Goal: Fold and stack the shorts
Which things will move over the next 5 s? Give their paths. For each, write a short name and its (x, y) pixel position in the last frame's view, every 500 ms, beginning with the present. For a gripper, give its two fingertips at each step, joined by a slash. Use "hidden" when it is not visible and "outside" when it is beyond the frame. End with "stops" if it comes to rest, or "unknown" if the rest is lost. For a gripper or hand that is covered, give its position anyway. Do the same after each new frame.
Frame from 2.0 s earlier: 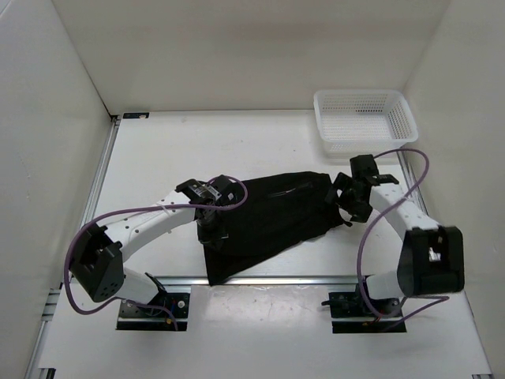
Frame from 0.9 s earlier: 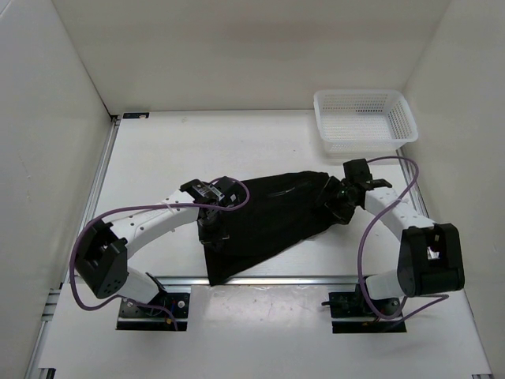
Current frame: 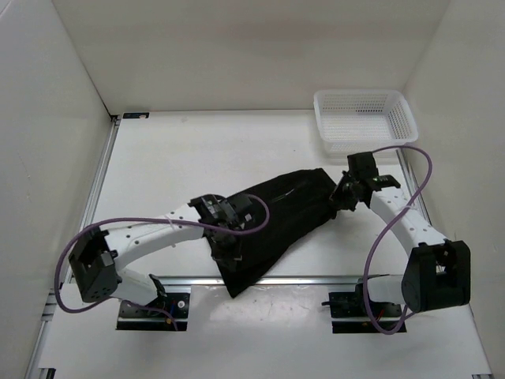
black shorts: (271, 222) (272, 230) (272, 232) (263, 201) (253, 190) (250, 188) (262, 194) (272, 197) (260, 197) (249, 202) (250, 199)
robot's left gripper: (235, 270)/(235, 270) (216, 273)/(243, 275) (214, 267)/(223, 264) (211, 197)/(211, 197) (182, 196)/(198, 191) (187, 197)/(187, 197) (198, 214)/(198, 214) (203, 207)/(203, 207) (216, 205)/(216, 205) (216, 205)/(216, 205) (191, 201)/(191, 201)
robot's right gripper: (330, 203)/(330, 203) (326, 201)/(347, 214) (321, 206)/(343, 218) (318, 204)/(339, 215) (311, 199)/(331, 208) (310, 204)/(313, 206) (326, 207)/(326, 207) (332, 185)/(332, 185) (283, 171)/(283, 171) (238, 180)/(239, 180) (254, 171)/(256, 170)

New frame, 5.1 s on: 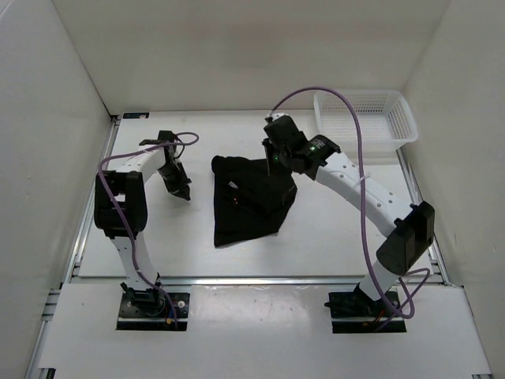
black shorts: (250, 198) (250, 198) (250, 198) (247, 197) (248, 197) (248, 197) (247, 197) (243, 197) stops
robot's left gripper: (190, 198)/(190, 198) (207, 188)/(227, 181) (225, 190)/(225, 190) (222, 193)/(224, 192) (207, 174)/(211, 173) (220, 174)/(240, 170) (235, 178)/(235, 178) (216, 181)/(218, 180) (197, 192)/(218, 184) (208, 193)/(215, 191) (214, 189)/(216, 189)
robot's right gripper: (267, 171)/(272, 170) (265, 200)/(285, 204) (270, 198)/(270, 198) (258, 160)/(258, 160) (253, 154)/(267, 160) (291, 189)/(297, 191) (298, 186)/(304, 189) (299, 191)/(306, 193) (300, 198)/(308, 200) (300, 198)/(308, 200) (278, 199)/(298, 206)

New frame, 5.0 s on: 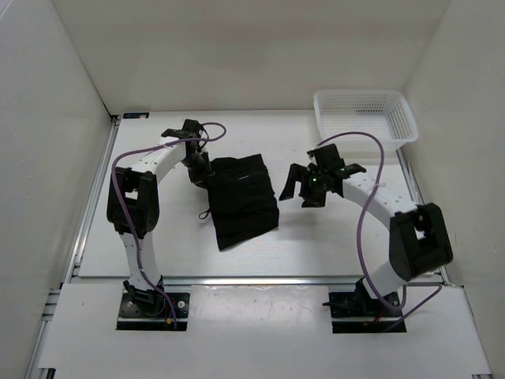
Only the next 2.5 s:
black shorts: (241, 200) (246, 204) (244, 208) (236, 212) (240, 212) (241, 202)
robot's left gripper: (214, 190)/(215, 189) (224, 185)/(225, 185) (226, 196)/(227, 196) (200, 216)/(224, 208) (211, 210)/(211, 210) (219, 180)/(219, 180)
robot's right gripper: (280, 199)/(301, 205) (268, 208)/(278, 213) (277, 213)/(277, 213) (279, 205)/(293, 209) (262, 207)/(262, 207) (261, 211)/(269, 212)

